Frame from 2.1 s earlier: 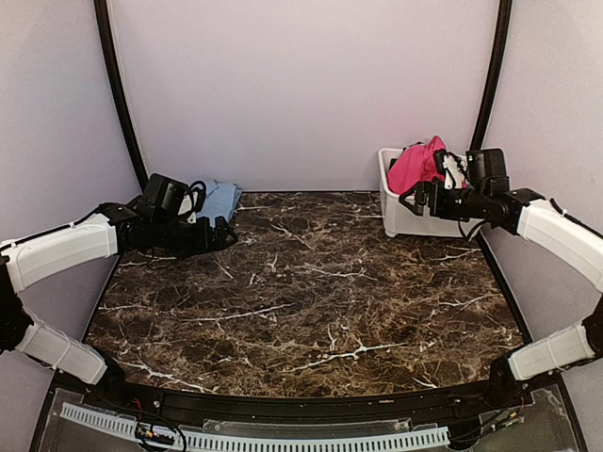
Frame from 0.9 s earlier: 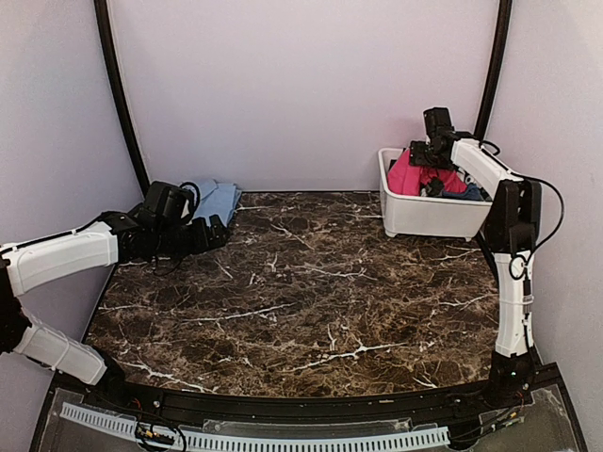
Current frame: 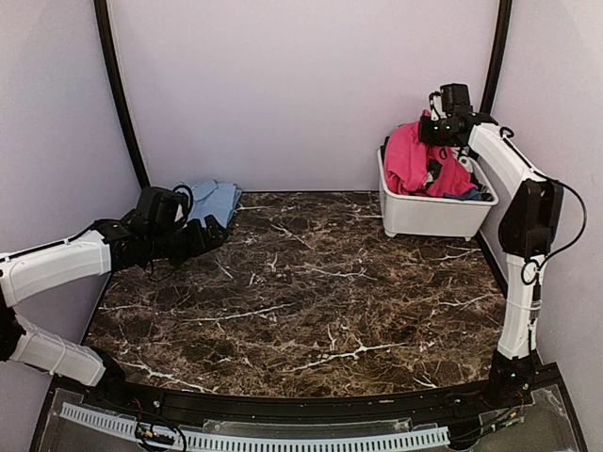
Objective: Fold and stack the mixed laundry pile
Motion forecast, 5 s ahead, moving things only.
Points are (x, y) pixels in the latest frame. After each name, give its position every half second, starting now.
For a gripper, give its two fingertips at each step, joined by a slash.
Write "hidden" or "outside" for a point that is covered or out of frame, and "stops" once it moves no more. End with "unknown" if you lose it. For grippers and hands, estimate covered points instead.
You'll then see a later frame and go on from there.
pink trousers: (422, 163) (421, 162) (419, 167) (419, 168) (424, 156) (433, 134) (436, 114) (416, 104) (389, 127) (379, 123) (362, 106)
robot's left gripper: (197, 248)/(227, 233) (194, 242)/(224, 226) (195, 242)/(225, 227) (196, 240)/(227, 226) (196, 240)/(227, 225) (197, 238)/(228, 224) (216, 221)/(246, 211) (266, 157)/(295, 155) (330, 100)/(359, 109) (348, 106)/(350, 107) (306, 53)/(308, 53)
robot's right gripper: (419, 133)/(423, 134) (422, 122)/(426, 123) (429, 120)/(452, 125) (436, 141)/(457, 151) (436, 143)/(437, 144) (470, 82)/(472, 83) (476, 41)/(477, 42) (431, 22)/(431, 23) (356, 67)/(357, 67) (352, 72)/(364, 75) (395, 130)/(425, 130)

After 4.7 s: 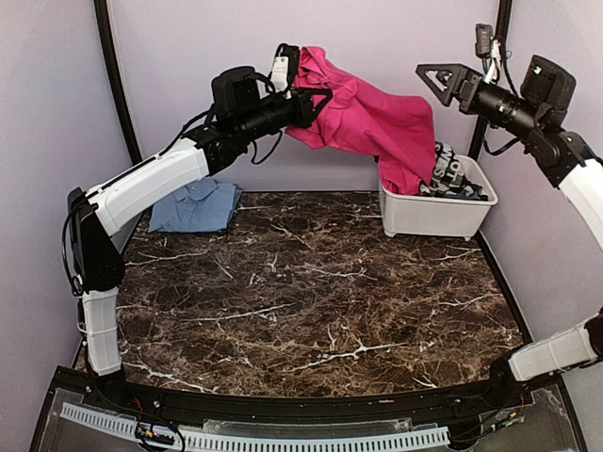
pink trousers: (373, 121) (357, 98) (350, 82) (344, 78) (343, 73) (338, 105) (294, 160) (270, 244) (269, 267) (269, 267) (251, 260)
black-and-white plaid shirt with lettering: (436, 173) (436, 174) (436, 173) (435, 172) (434, 173) (429, 171) (424, 170) stops
robot's left gripper: (326, 92)/(328, 93) (307, 40)/(309, 40) (295, 29)/(297, 29) (264, 25)/(265, 25) (229, 43)/(231, 42) (215, 79)/(219, 77) (203, 142)/(216, 134) (194, 199)/(215, 189) (210, 260)/(231, 260) (207, 290)/(229, 283) (224, 294)/(233, 290)
robot's right gripper: (413, 71)/(432, 75) (384, 168)/(415, 165) (405, 104)/(438, 105) (416, 65)/(418, 66) (415, 20)/(416, 20) outside (304, 52)/(305, 52) (337, 236)/(355, 234) (352, 251)/(370, 247) (356, 256)/(374, 252) (366, 249)/(383, 247)

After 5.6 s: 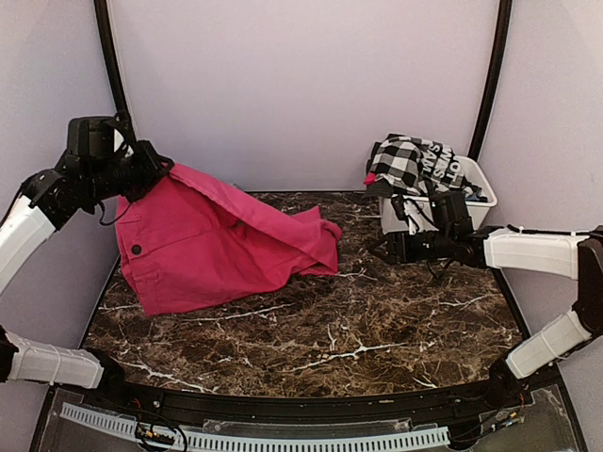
pink trousers: (211, 244) (196, 234) (186, 227) (176, 220) (263, 214) (282, 269) (270, 305) (257, 312) (251, 310) (246, 308) (250, 299)
robot's left gripper: (172, 166)/(173, 164) (148, 137)/(149, 136) (146, 128)/(147, 127) (142, 130)/(143, 128) (142, 139)/(143, 138) (149, 187)/(150, 185) (121, 239)/(122, 237) (111, 254)/(112, 253) (115, 249)/(115, 248) (116, 247)/(117, 246) (111, 236)/(112, 235)
robot's right gripper: (368, 250)/(386, 247) (314, 291)/(332, 277) (245, 290)/(274, 272) (272, 264)/(273, 263) (372, 181)/(373, 180) (384, 250)/(385, 249) (360, 292)/(376, 281) (352, 370)/(369, 353) (363, 385)/(379, 366) (387, 367)/(388, 366) (402, 303)/(404, 302)

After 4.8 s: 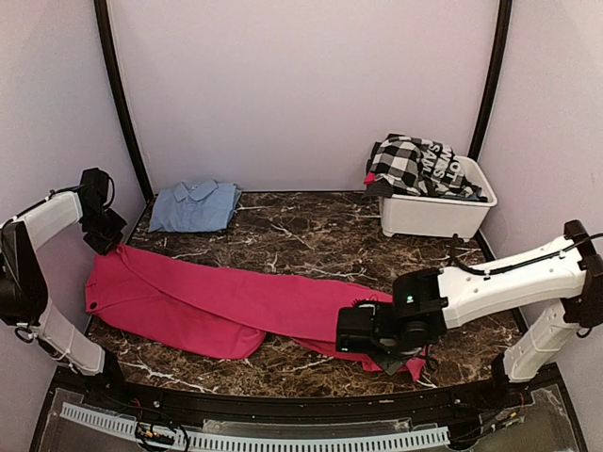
pink trousers: (243, 307) (258, 287) (265, 287) (271, 286) (271, 286) (271, 286) (271, 286) (271, 286) (270, 283) (265, 286) (265, 287)
robot's left gripper: (115, 245)/(116, 243) (121, 232)/(122, 231) (137, 209)/(147, 199) (134, 228)/(157, 210) (152, 282)/(175, 265) (228, 265)/(251, 272) (365, 340)/(369, 364) (357, 347)/(357, 366) (344, 313)/(345, 314) (285, 295)/(285, 296) (282, 299)/(283, 300)
robot's right gripper: (394, 347)/(395, 347) (424, 238)/(425, 238) (414, 228)/(432, 222) (375, 247)/(398, 239) (355, 356)/(378, 341) (360, 304)/(383, 301) (401, 258)/(420, 263) (405, 271)/(422, 278) (405, 271)/(423, 279) (401, 291)/(416, 299) (363, 342)/(382, 345)

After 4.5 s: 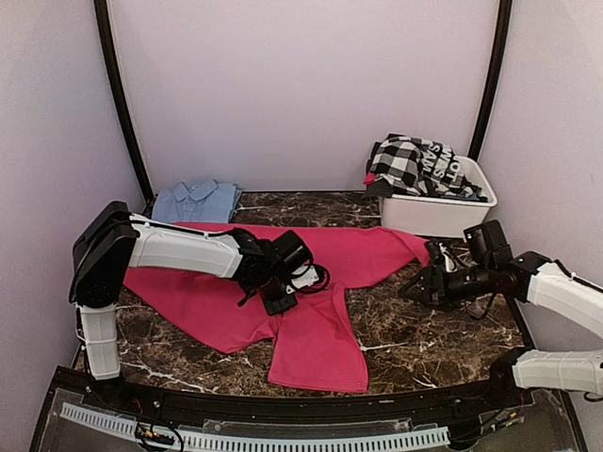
pink trousers: (265, 287) (265, 287) (266, 286) (271, 283) (286, 290) (291, 292) stops
robot's left gripper: (283, 297)/(283, 298) (282, 299)/(283, 300) (282, 299)/(283, 300) (310, 309)/(310, 310) (382, 340)/(385, 355) (291, 272)/(309, 282) (158, 268)/(180, 251) (127, 324)/(146, 297) (132, 307)/(144, 286) (134, 303)/(143, 283) (131, 310)/(140, 290)
robot's right gripper: (399, 293)/(414, 302) (362, 344)/(380, 346) (357, 357)/(361, 357) (406, 265)/(407, 265) (436, 249)/(462, 246) (378, 277)/(395, 275) (365, 296)/(380, 296) (383, 286)/(400, 288) (347, 277)/(364, 271) (254, 328)/(269, 308) (209, 356)/(222, 334)

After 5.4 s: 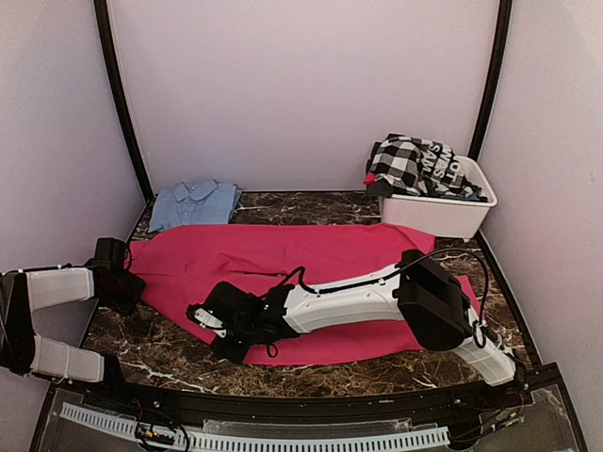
pink trousers: (294, 291) (298, 291) (313, 288) (316, 289) (317, 290) (309, 292) (292, 298) (277, 307) (277, 308) (277, 314) (278, 328)
robot's left gripper: (133, 304)/(140, 289) (131, 282)/(131, 282) (162, 236)/(162, 235) (147, 251)/(167, 232) (154, 282)/(169, 266) (153, 266)/(153, 265) (100, 279)/(101, 278) (91, 302)/(107, 277) (149, 294)/(166, 277) (151, 289)/(166, 274) (154, 260)/(177, 245)
robot's right gripper: (216, 354)/(226, 337) (221, 344)/(222, 343) (245, 297)/(246, 296) (264, 305)/(264, 304) (263, 305)/(264, 304) (260, 306)/(261, 306) (209, 328)/(220, 318) (301, 256)/(316, 251) (331, 289)/(346, 284) (327, 308)/(341, 304) (354, 312)/(371, 308)

